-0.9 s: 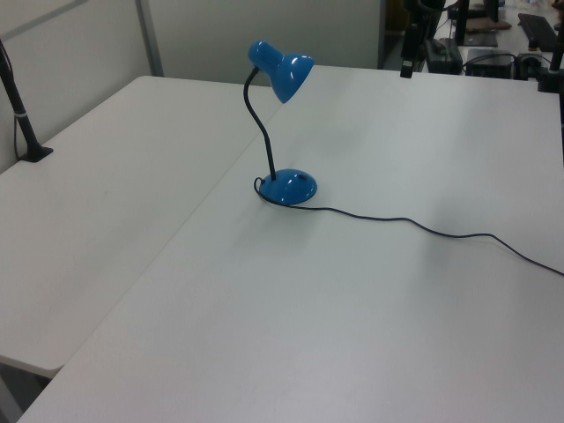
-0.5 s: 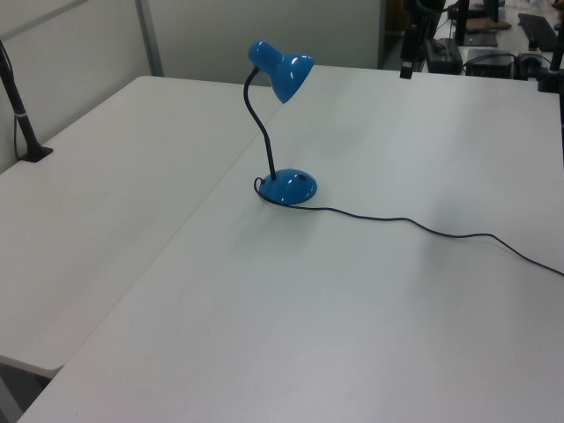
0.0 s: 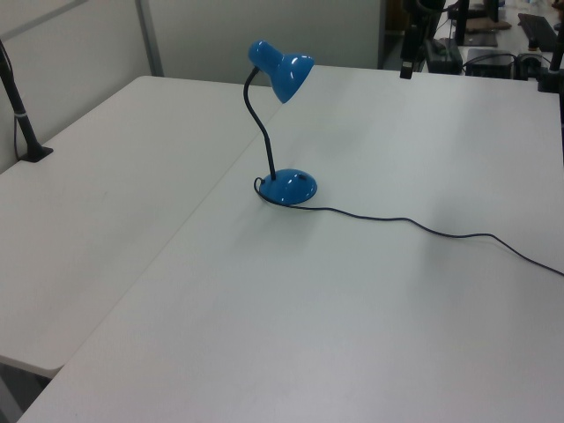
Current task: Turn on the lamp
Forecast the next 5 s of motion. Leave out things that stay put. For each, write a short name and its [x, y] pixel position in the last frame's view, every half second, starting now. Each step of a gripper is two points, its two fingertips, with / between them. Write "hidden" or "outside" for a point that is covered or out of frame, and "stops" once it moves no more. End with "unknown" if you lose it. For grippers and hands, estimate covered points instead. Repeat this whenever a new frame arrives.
gripper: [415, 61]/[406, 77] [415, 59]/[413, 73] [413, 75]/[413, 76] [380, 91]/[380, 92] [350, 119]/[350, 119] [324, 145]/[323, 145] [311, 157]/[310, 157] [305, 172]/[305, 172] [297, 171]/[297, 171] stops

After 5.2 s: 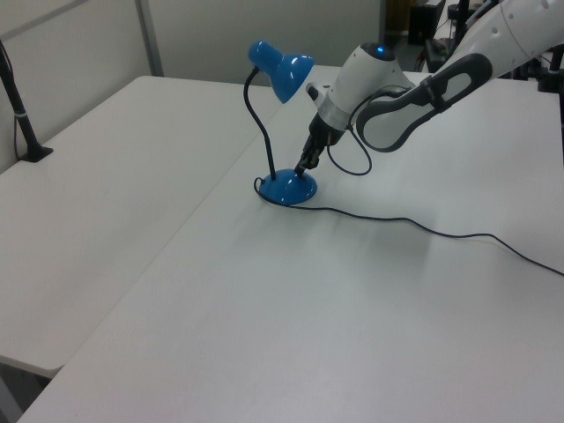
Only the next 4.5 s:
gripper: [299, 172]/[299, 172] [302, 171]/[302, 171] [303, 173]/[303, 173] [301, 175]/[301, 175] [300, 175]/[300, 175] [296, 175]/[296, 175] [305, 172]/[305, 172] [346, 151]/[346, 154] [396, 92]/[391, 109] [415, 62]/[405, 78]

